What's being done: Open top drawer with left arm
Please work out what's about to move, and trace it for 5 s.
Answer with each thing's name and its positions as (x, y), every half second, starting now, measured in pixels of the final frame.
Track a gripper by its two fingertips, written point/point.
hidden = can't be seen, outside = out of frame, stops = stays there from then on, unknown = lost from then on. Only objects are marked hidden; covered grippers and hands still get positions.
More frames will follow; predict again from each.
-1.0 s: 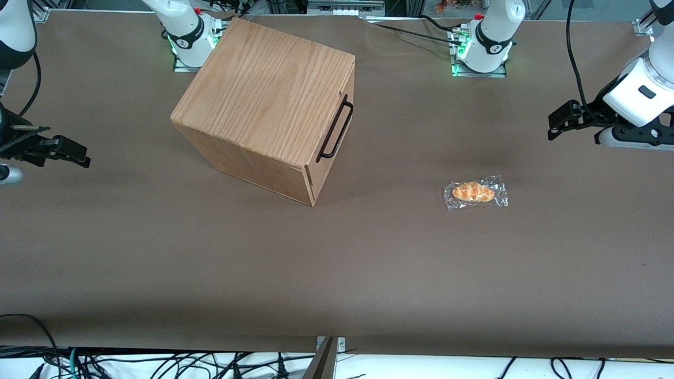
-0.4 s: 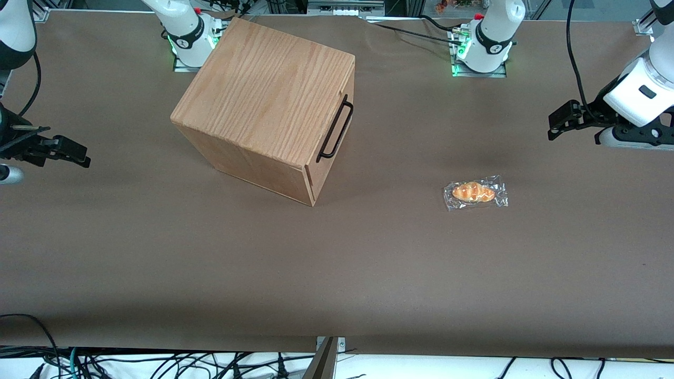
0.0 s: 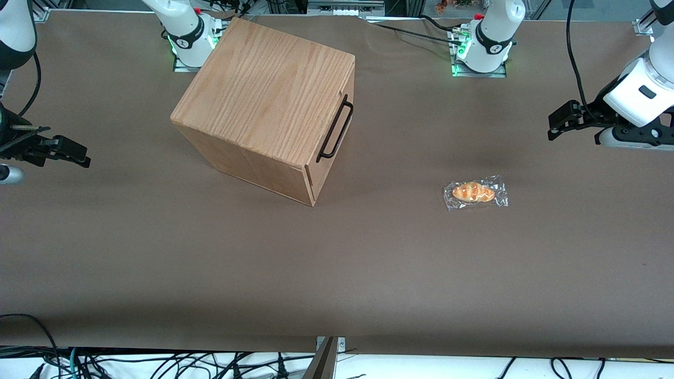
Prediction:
wooden top drawer with black handle: (292, 111) (292, 111) (292, 111) (292, 111) (292, 111) (292, 111) (292, 111) (292, 111) (292, 111) (297, 113) (315, 120)
right gripper: (550, 119)/(550, 137) (550, 119)/(550, 137) (525, 115)/(525, 133) (429, 105)/(432, 119) (364, 116)/(366, 129) (340, 120)/(342, 130) (333, 122)/(336, 131) (332, 123)/(334, 131) (333, 125)/(334, 131) (339, 128)/(340, 133) (357, 134)/(358, 139)

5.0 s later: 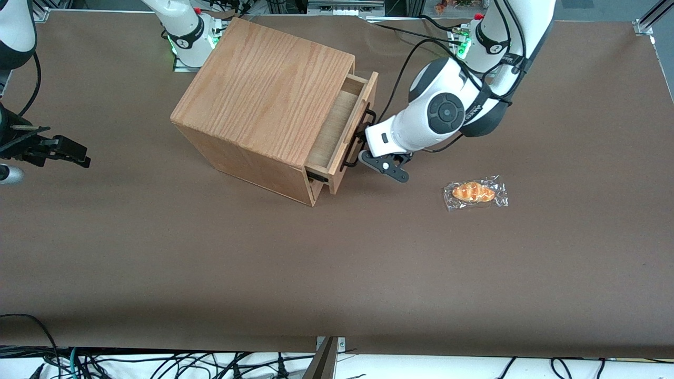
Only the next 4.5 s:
wooden top drawer with black handle: (315, 120) (336, 129) (342, 131) (350, 134) stops
right gripper: (357, 134)/(358, 139) (380, 142)/(381, 148) (386, 145)/(387, 150) (393, 146)/(394, 153) (395, 140)/(397, 151) (406, 127)/(408, 141) (474, 134)/(474, 150) (516, 136)/(517, 153) (527, 132)/(528, 150) (538, 127)/(539, 147)

